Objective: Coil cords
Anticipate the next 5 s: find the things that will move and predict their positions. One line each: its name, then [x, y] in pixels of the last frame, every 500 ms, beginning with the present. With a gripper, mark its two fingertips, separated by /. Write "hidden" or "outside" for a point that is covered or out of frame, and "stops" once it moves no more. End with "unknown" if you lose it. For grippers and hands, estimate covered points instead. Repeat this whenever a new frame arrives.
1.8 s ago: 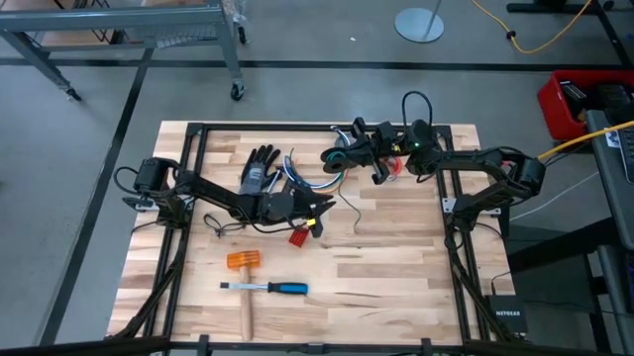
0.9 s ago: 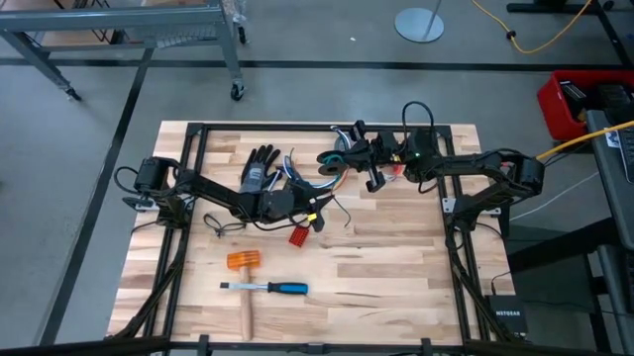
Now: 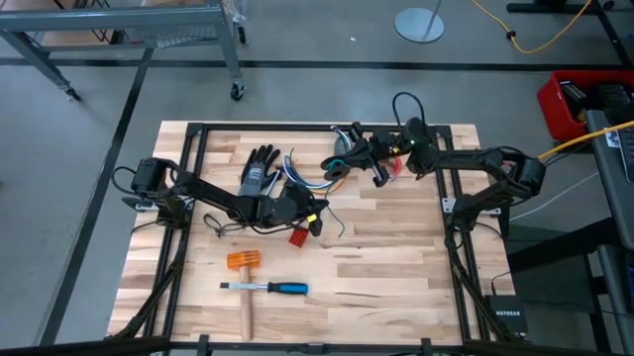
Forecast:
black spool of green wire: [335, 168] [336, 168] [338, 170] [340, 173] [342, 176] [340, 180] [332, 175] [325, 169] [321, 165] [317, 162] [314, 159]
robot's left gripper: [329, 201]/[329, 201] [307, 197]/[307, 197] [306, 193]/[306, 193] [301, 197]/[301, 197] [299, 190]/[299, 190] [304, 175]/[304, 175] [314, 169]/[314, 169] [320, 170]/[320, 170] [327, 175]/[327, 175] [339, 182]/[339, 182] [333, 194]/[333, 194]
robot's right gripper: [338, 159]/[338, 159] [341, 155]/[341, 155] [340, 165]/[340, 165] [340, 160]/[340, 160] [345, 169]/[345, 169] [344, 176]/[344, 176] [337, 170]/[337, 170] [331, 165]/[331, 165] [329, 158]/[329, 158] [321, 157]/[321, 157] [319, 149]/[319, 149]

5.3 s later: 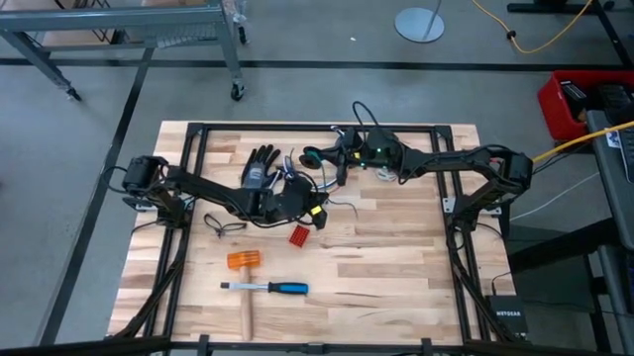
black spool of green wire: [311, 158] [321, 172] [331, 184] [332, 190] [329, 186] [324, 182] [321, 178] [317, 174] [314, 169] [312, 163] [308, 157]
robot's left gripper: [328, 197]/[328, 197] [315, 199]/[315, 199] [310, 197]/[310, 197] [313, 196]/[313, 196] [315, 193]/[315, 193] [325, 186]/[325, 186] [327, 186]/[329, 187] [327, 193]/[330, 195] [327, 203]/[329, 205] [324, 197]/[324, 197] [330, 199]/[330, 199]
robot's right gripper: [317, 151]/[317, 151] [320, 161]/[320, 161] [336, 183]/[336, 183] [338, 184]/[338, 184] [333, 181]/[333, 181] [329, 178]/[329, 178] [325, 175]/[325, 175] [320, 171]/[320, 171] [322, 164]/[322, 164] [319, 160]/[319, 160] [315, 153]/[315, 153]

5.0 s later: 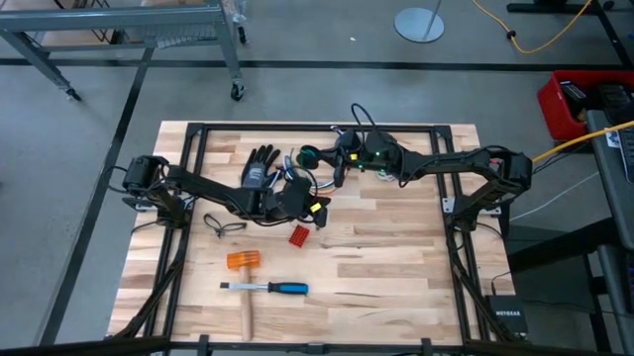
black spool of green wire: [308, 157] [312, 149] [319, 143] [322, 153] [325, 163] [324, 176] [322, 176] [321, 176] [321, 176] [321, 174] [320, 171]
robot's left gripper: [330, 199]/[330, 199] [332, 218]/[332, 218] [310, 216]/[310, 216] [301, 209]/[301, 209] [305, 197]/[312, 201] [308, 192]/[314, 196] [315, 193]/[320, 198] [322, 198]/[327, 204] [321, 194]/[327, 199] [324, 195]/[325, 196] [315, 199]/[315, 199]
robot's right gripper: [315, 153]/[315, 153] [319, 145]/[319, 145] [326, 140]/[326, 140] [326, 145]/[326, 145] [330, 159]/[330, 159] [327, 168]/[327, 168] [324, 168]/[324, 168] [324, 167]/[324, 167] [324, 167]/[324, 167] [324, 167]/[324, 167] [328, 158]/[328, 158]

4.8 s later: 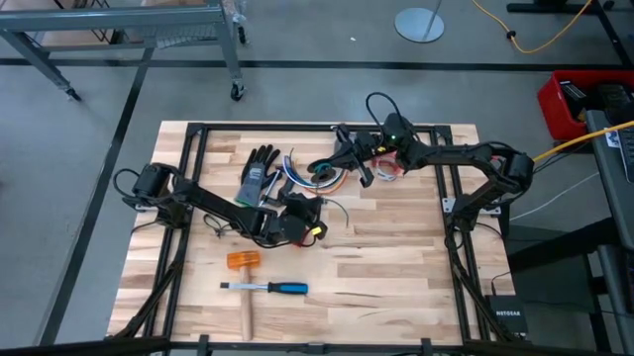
black spool of green wire: [321, 171] [319, 170] [318, 170] [316, 169] [311, 163] [308, 161] [304, 163] [302, 164] [303, 166] [304, 169] [309, 177]
robot's left gripper: [323, 198]/[323, 198] [301, 193]/[301, 193] [299, 190]/[299, 190] [316, 182]/[316, 182] [328, 181]/[328, 181] [328, 183]/[328, 183] [316, 188]/[316, 188] [316, 189]/[318, 191] [315, 190]/[317, 192] [313, 197]/[314, 197] [305, 198]/[305, 198]
robot's right gripper: [325, 163]/[325, 163] [332, 161]/[332, 161] [326, 168]/[326, 168] [323, 164]/[323, 164] [317, 159]/[317, 159] [315, 155]/[315, 155] [311, 158]/[311, 158] [309, 159]/[309, 159] [309, 159]/[309, 159] [310, 159]/[310, 159] [315, 173]/[315, 173]

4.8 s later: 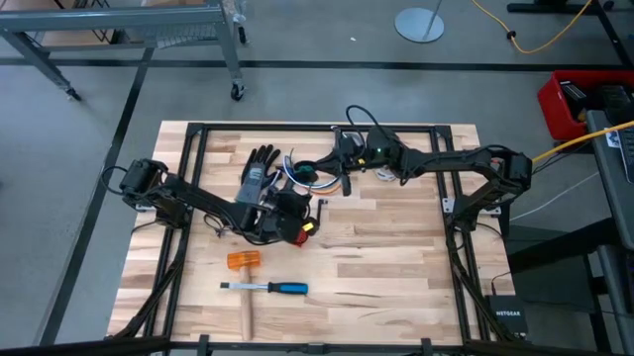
black spool of green wire: [305, 172] [314, 186] [319, 191] [319, 184] [317, 181] [313, 178] [308, 173] [303, 164] [300, 158] stops
robot's left gripper: [312, 196]/[312, 196] [301, 197]/[301, 197] [305, 197]/[305, 197] [312, 193]/[312, 193] [317, 190]/[318, 191] [323, 190]/[324, 190] [326, 188]/[326, 188] [327, 187]/[327, 187] [327, 190]/[327, 190] [326, 194]/[326, 194] [322, 193]/[322, 193]
robot's right gripper: [311, 165]/[311, 165] [324, 182]/[324, 182] [323, 185]/[323, 185] [324, 179]/[324, 179] [323, 177]/[323, 177] [320, 173]/[320, 173] [317, 169]/[317, 169] [312, 161]/[312, 161] [310, 154]/[310, 154] stops

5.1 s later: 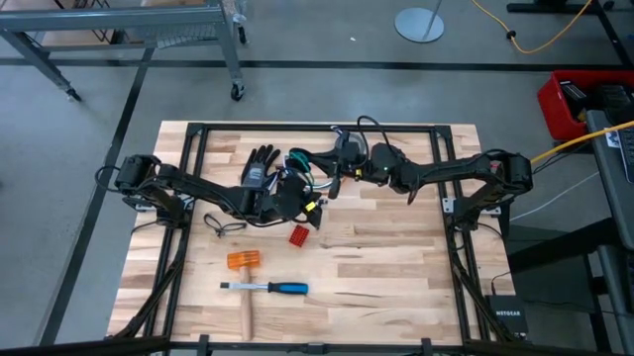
black spool of green wire: [298, 160] [301, 157] [307, 159] [321, 157] [358, 156] [372, 170] [373, 173] [374, 171] [378, 165] stops
robot's left gripper: [321, 194]/[321, 194] [312, 204]/[312, 204] [296, 211]/[296, 211] [279, 209]/[279, 209] [280, 198]/[280, 198] [310, 208]/[310, 208] [330, 206]/[330, 206] [359, 197]/[361, 201] [372, 198]/[374, 204] [378, 195]/[381, 203] [381, 197]/[383, 205]
robot's right gripper: [307, 156]/[307, 156] [308, 151]/[308, 151] [312, 150]/[312, 150] [324, 151]/[324, 151] [365, 148]/[365, 148] [380, 168]/[380, 168] [378, 170]/[378, 170] [379, 168]/[379, 167] [383, 160]/[383, 160] stops

